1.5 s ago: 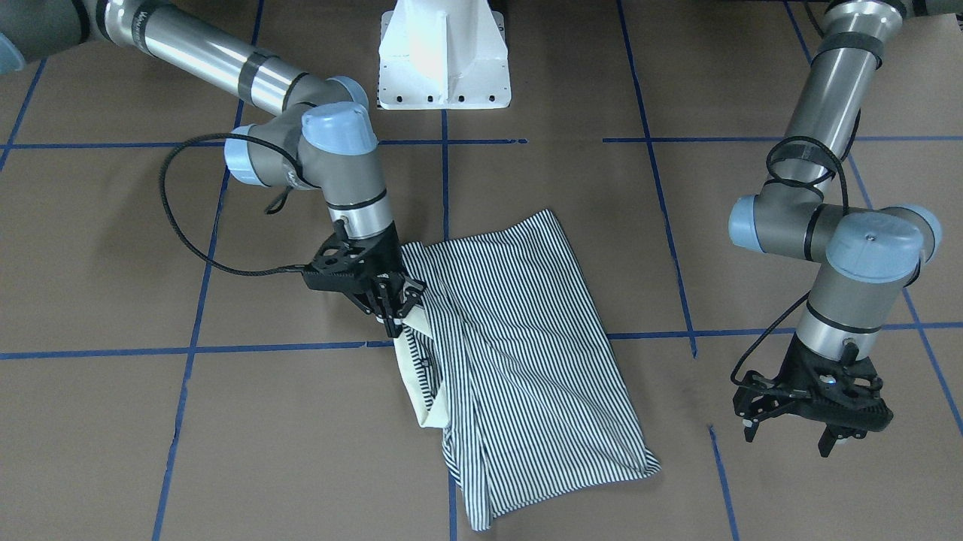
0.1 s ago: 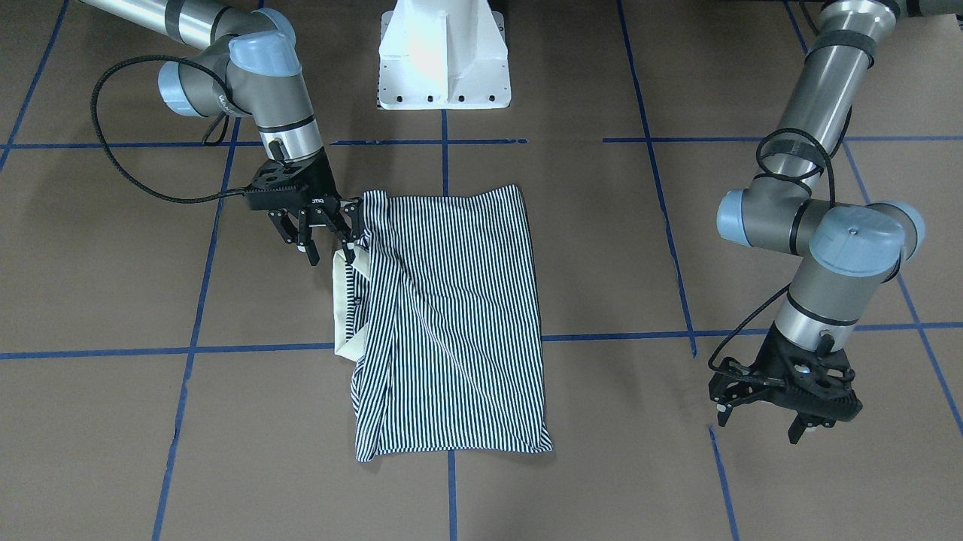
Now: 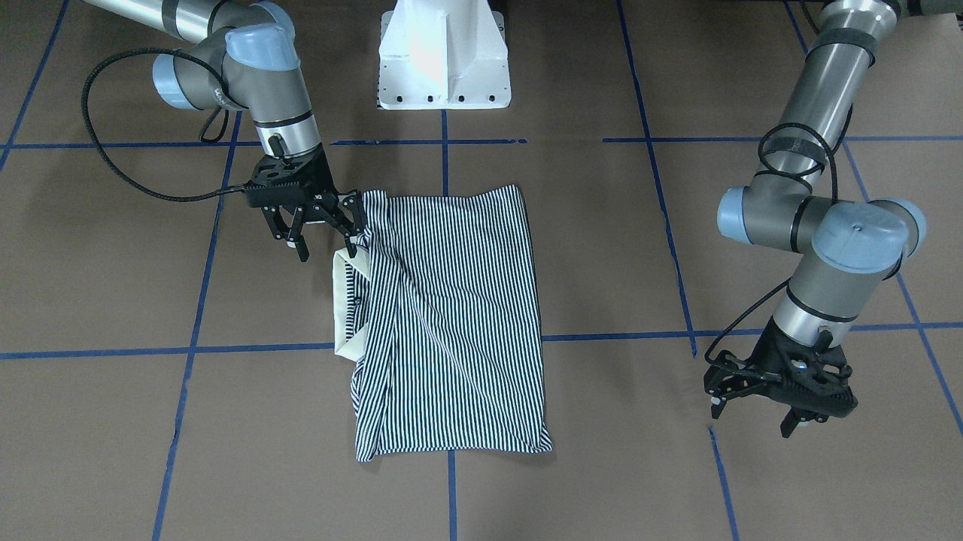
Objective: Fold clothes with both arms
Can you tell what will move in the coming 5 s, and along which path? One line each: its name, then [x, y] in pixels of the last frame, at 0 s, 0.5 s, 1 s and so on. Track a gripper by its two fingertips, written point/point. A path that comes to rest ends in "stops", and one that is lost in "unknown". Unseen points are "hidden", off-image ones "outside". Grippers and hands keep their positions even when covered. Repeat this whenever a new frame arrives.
robot's left gripper: [781, 433]/[716, 416] [769, 422]/[707, 402] stops
robot's right gripper: [352, 257]/[311, 260] [371, 225]/[315, 232] [396, 204]/[344, 214] [394, 197]/[350, 204] [388, 194]/[352, 200] [387, 195]/[358, 200] [390, 198]/[362, 202] [392, 200]/[369, 203] [389, 199]/[370, 202] [379, 203]/[378, 203] [364, 201]/[363, 201]

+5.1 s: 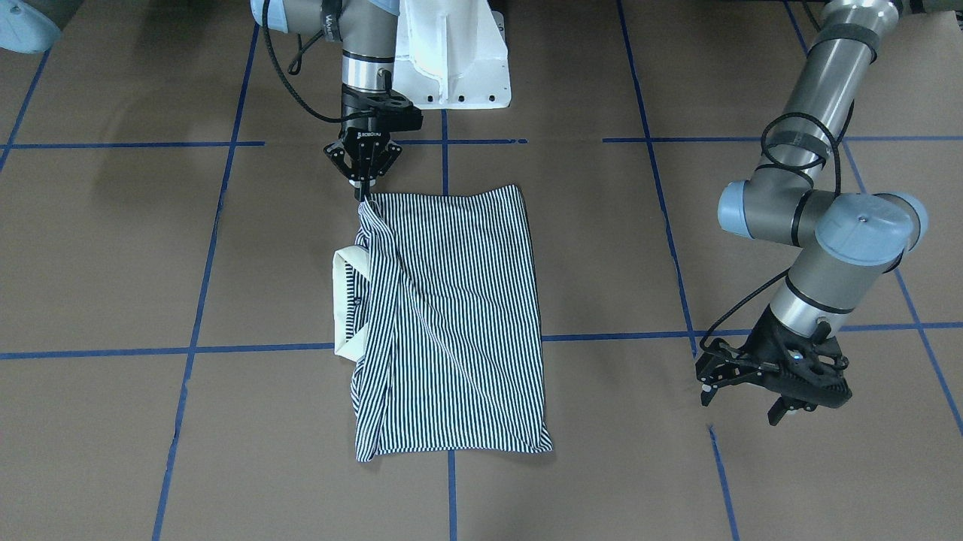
robot's right gripper: [361, 201]/[360, 201] [349, 189]/[346, 189] [363, 175]/[341, 177] [385, 177]/[334, 183] [386, 201]/[348, 208] [369, 213]/[361, 215] [378, 212]/[368, 214] [376, 216]/[370, 217] [365, 215]/[365, 215] [332, 206]/[332, 206] [345, 197]/[322, 201]

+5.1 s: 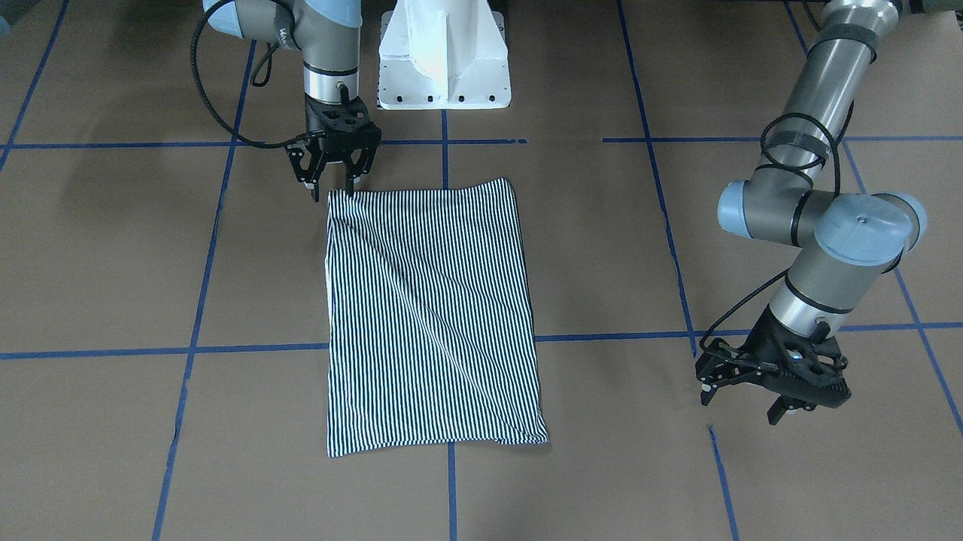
robot's left gripper: [766, 420]/[704, 402] [737, 401]/[678, 385] [632, 296]/[581, 283] [549, 215]/[503, 212] [530, 200]/[492, 203] [524, 201]/[492, 204] [517, 199]/[486, 202] [513, 195]/[482, 197] [513, 194]/[482, 196] [512, 193]/[482, 195] [498, 194]/[495, 194]
robot's right gripper: [348, 195]/[320, 200] [372, 168]/[316, 180] [379, 163]/[328, 176] [375, 184]/[327, 194] [373, 189]/[325, 198] stops

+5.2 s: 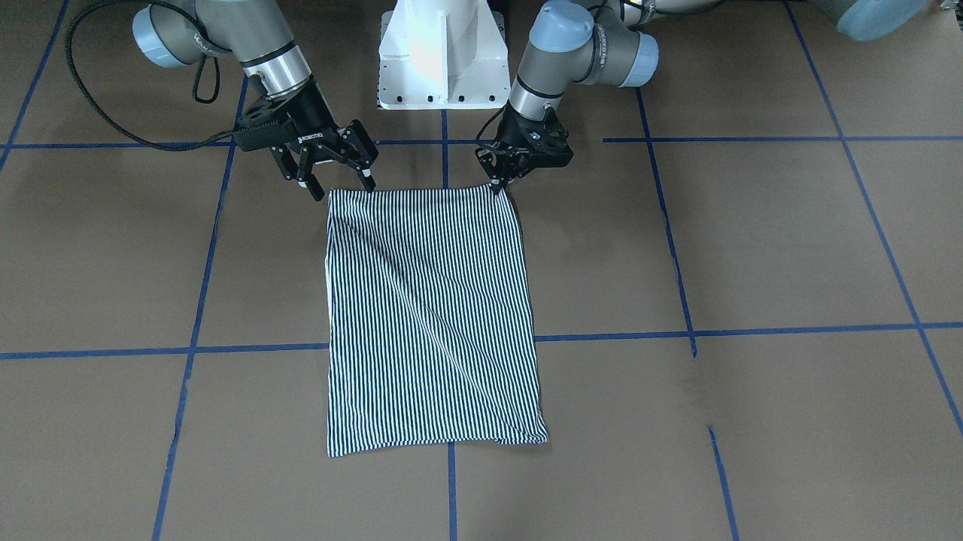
striped shirt: [430, 317] [430, 317] [430, 317] [430, 317] [430, 317] [430, 317] [430, 317] [430, 317] [430, 317] [433, 311] [447, 270]
robot's left gripper: [496, 193]/[495, 193] [493, 192]/[492, 192] [492, 190]/[490, 190] [491, 189]/[489, 189] [490, 188]/[489, 188] [491, 188]/[490, 188] [492, 188]/[490, 188] [492, 189]/[491, 189] [492, 189]/[491, 189] [488, 172]/[487, 172] [503, 89]/[501, 89]
robot's right gripper: [372, 191]/[325, 199] [384, 201]/[344, 198] [375, 213]/[347, 203] [377, 208]/[349, 197] [381, 212]/[354, 201] [382, 216]/[354, 204] [380, 221]/[352, 208] [380, 220]/[354, 208] [372, 215]/[369, 214] [375, 208]/[373, 207] [378, 150]/[375, 149]

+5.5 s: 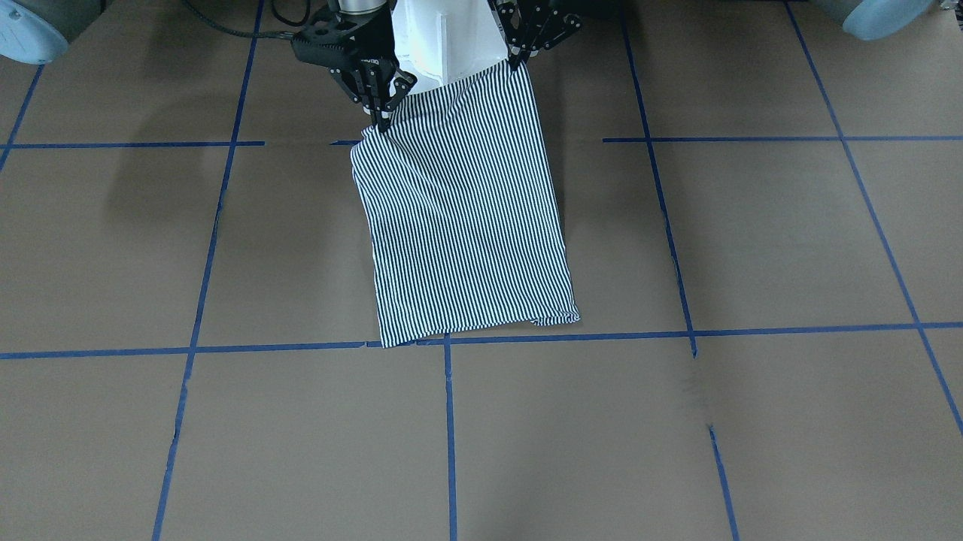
striped shirt: [465, 213] [473, 263] [475, 272] [477, 277] [477, 278] [477, 278] [477, 278] [476, 279] [475, 280] [473, 285] [472, 288]
robot's left gripper: [525, 94]/[524, 94] [552, 176]/[550, 176] [569, 254]/[567, 254] [581, 291]/[579, 291] [602, 297]/[570, 297] [664, 307]/[605, 297] [667, 307]/[608, 297] [668, 306]/[608, 296] [667, 305]/[607, 296] [662, 304]/[603, 296] [614, 287]/[561, 285]
robot's right gripper: [402, 137]/[399, 137] [443, 228]/[441, 227] [436, 291]/[433, 291] [428, 302]/[425, 301] [451, 306]/[422, 297] [486, 276]/[432, 270] [485, 272]/[433, 269] [468, 302]/[416, 297] [433, 353]/[378, 345] [407, 396]/[344, 391] [397, 393]/[331, 392]

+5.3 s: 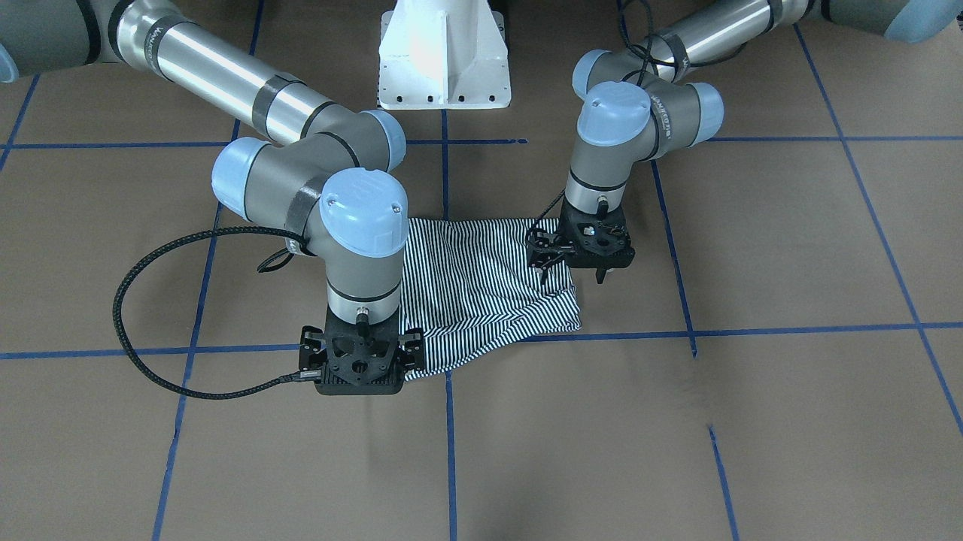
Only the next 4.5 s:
robot's left gripper: [592, 282]/[540, 283] [612, 311]/[560, 314] [663, 386]/[606, 390] [667, 386]/[607, 385] [666, 369]/[605, 364] [669, 368]/[608, 363] [669, 368]/[608, 362] [669, 368]/[608, 362] [669, 368]/[608, 362] [669, 353]/[608, 346]
robot's right gripper: [396, 381]/[331, 381] [392, 379]/[327, 380] [395, 376]/[331, 377] [407, 370]/[345, 372] [438, 318]/[380, 320] [437, 250]/[383, 250] [434, 236]/[382, 236] [436, 231]/[385, 232] [438, 231]/[387, 232] [411, 242]/[354, 245]

